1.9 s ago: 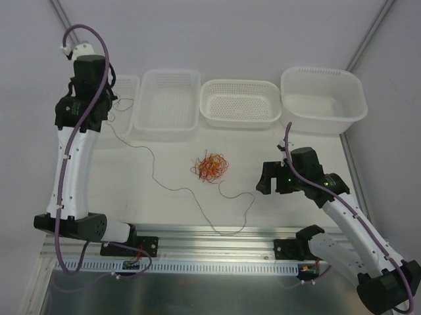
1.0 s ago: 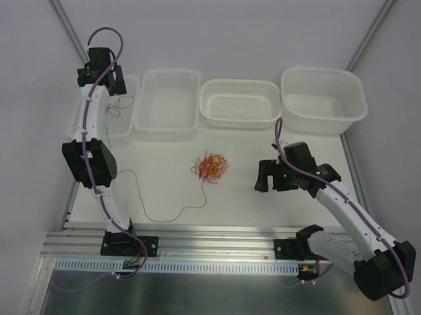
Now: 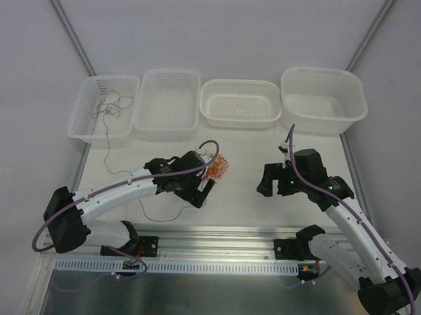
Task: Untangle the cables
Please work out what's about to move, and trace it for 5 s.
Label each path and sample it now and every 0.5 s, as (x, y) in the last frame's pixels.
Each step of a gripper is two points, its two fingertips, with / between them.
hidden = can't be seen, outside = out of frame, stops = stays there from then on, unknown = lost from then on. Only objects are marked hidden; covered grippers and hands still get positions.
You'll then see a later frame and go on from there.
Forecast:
thin black cable: (126, 150) (126, 150) (124, 144) (118, 133) (112, 116) (112, 111) (111, 113) (109, 115) stops
robot's left gripper: (182, 190)/(202, 203) (189, 202)/(198, 212) (191, 204)/(192, 205) (161, 148)/(162, 148) (109, 72)/(111, 72) (91, 73)/(92, 73) (90, 91)/(114, 89) (80, 136)/(101, 119) (85, 175)/(91, 152) (86, 168)/(87, 146) (92, 158)/(92, 153)
robot's right gripper: (258, 189)/(278, 186) (259, 191)/(279, 188) (259, 191)/(279, 188) (259, 191)/(279, 189) (256, 191)/(276, 189) (251, 189)/(271, 187) (250, 189)/(269, 187) (252, 189)/(270, 187) (251, 194)/(269, 191) (249, 195)/(266, 191) (251, 191)/(269, 188)

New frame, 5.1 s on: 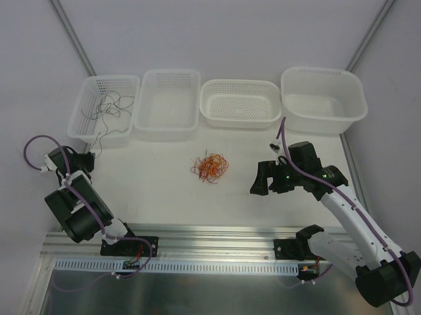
robot's left gripper: (92, 155)/(92, 153) (82, 125)/(82, 125) (96, 101)/(97, 100) (97, 109)/(103, 100) (88, 109)/(103, 94) (97, 119)/(110, 106) (122, 120)/(129, 115) (120, 118)/(133, 112) (121, 116)/(141, 106) (169, 164)/(189, 164) (178, 174)/(198, 175)
robot's right gripper: (251, 191)/(269, 188) (253, 191)/(271, 188) (253, 191)/(271, 188) (251, 191)/(269, 188) (252, 189)/(270, 187) (253, 192)/(272, 190) (251, 193)/(270, 192) (249, 195)/(268, 193) (244, 187)/(263, 184) (231, 164)/(250, 164) (218, 151)/(229, 153)

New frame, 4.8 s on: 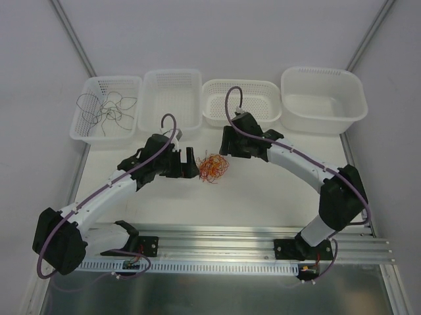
tangle of red, orange and black cables: (210, 167) (210, 168) (210, 169) (212, 175) (212, 179) (211, 177) (212, 175) (200, 171) (191, 161) (192, 161) (204, 170)
robot's left gripper: (178, 170)/(199, 171) (176, 180)/(197, 181) (179, 177)/(199, 180) (183, 173)/(203, 175) (195, 176)/(213, 177) (202, 182)/(211, 180) (198, 182)/(204, 180) (174, 174)/(175, 173) (139, 165)/(140, 164) (134, 160)/(135, 160) (159, 177)/(160, 177)
robot's right gripper: (221, 152)/(235, 154) (217, 156)/(223, 157) (215, 155)/(215, 155) (210, 151)/(210, 151) (207, 156)/(207, 156) (202, 162)/(202, 162) (247, 133)/(247, 133) (289, 126)/(289, 126) (319, 122)/(319, 122) (314, 127)/(314, 127) (280, 173)/(293, 176)

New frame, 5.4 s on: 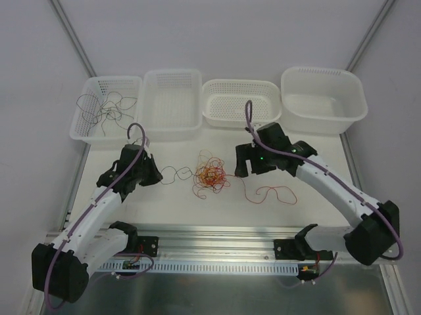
tangle of red, orange and black cables: (213, 177) (213, 178) (215, 178) (233, 169) (266, 160) (262, 170) (244, 178) (214, 180) (209, 181) (193, 177) (179, 183)
robot's left gripper: (161, 176)/(162, 176) (157, 170)/(158, 170) (152, 168)/(152, 167) (111, 144)/(112, 144) (72, 129)/(74, 129) (84, 137)/(85, 136) (141, 171)/(159, 168) (186, 176)/(203, 177) (202, 177)/(203, 177) (183, 161)/(183, 160) (177, 169)/(178, 169)
robot's right gripper: (237, 173)/(255, 169) (209, 171)/(224, 165) (211, 172)/(221, 170) (247, 164)/(247, 164) (294, 163)/(294, 163) (300, 168)/(300, 168) (259, 172)/(259, 172) (222, 168)/(222, 168) (215, 170)/(215, 170) (227, 165)/(228, 165) (230, 174)/(241, 170)

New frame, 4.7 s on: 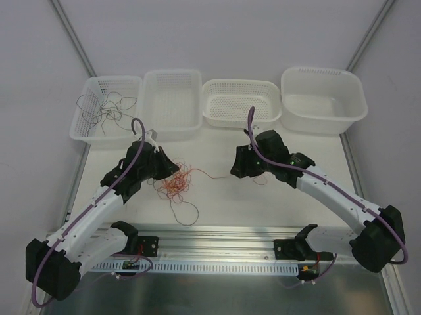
tangle of red, orange and black cables: (177, 183) (182, 184) (182, 184) (182, 185) (182, 185) (181, 185) (176, 181) (175, 169) (179, 174) (180, 178) (180, 180)
robot's left gripper: (177, 167)/(178, 167) (177, 170)/(177, 169) (176, 173)/(176, 173) (175, 173)/(176, 173) (175, 174)/(176, 173) (175, 174)/(176, 174) (161, 172)/(162, 172) (133, 168)/(134, 168) (135, 171)/(136, 171) (145, 181)/(163, 172) (165, 173)/(186, 172)
robot's right gripper: (232, 171)/(241, 169) (223, 181)/(235, 177) (210, 174)/(223, 173) (214, 182)/(226, 182) (214, 177)/(226, 178) (217, 177)/(224, 178) (241, 175)/(241, 175) (320, 128)/(320, 128) (312, 118)/(312, 118) (273, 161)/(291, 166) (227, 172)/(245, 173)

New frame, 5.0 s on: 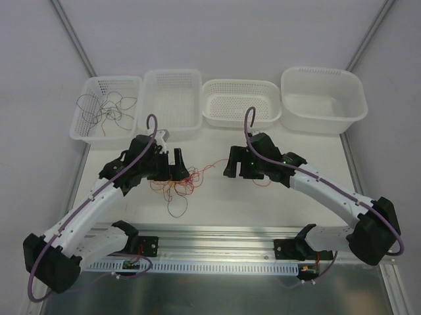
tangle of red, orange and black cables: (180, 180) (180, 181) (183, 183) (186, 184) (185, 185) (181, 185) (175, 182) (178, 171) (160, 161) (184, 178) (193, 187)
robot's left gripper: (167, 173)/(188, 174) (181, 174)/(199, 177) (191, 178)/(191, 178) (192, 178)/(193, 178) (192, 178)/(193, 178) (187, 183)/(188, 183) (168, 182)/(169, 182) (158, 176)/(159, 175) (130, 162)/(131, 162) (175, 172)/(176, 172) (186, 179)/(187, 179)
robot's right gripper: (225, 173)/(243, 174) (218, 176)/(234, 179) (211, 177)/(226, 180) (203, 170)/(213, 170) (203, 171)/(208, 171) (210, 168)/(210, 168) (262, 146)/(262, 146) (335, 110)/(335, 110) (343, 114)/(343, 114) (274, 166)/(289, 169) (214, 183)/(225, 177)

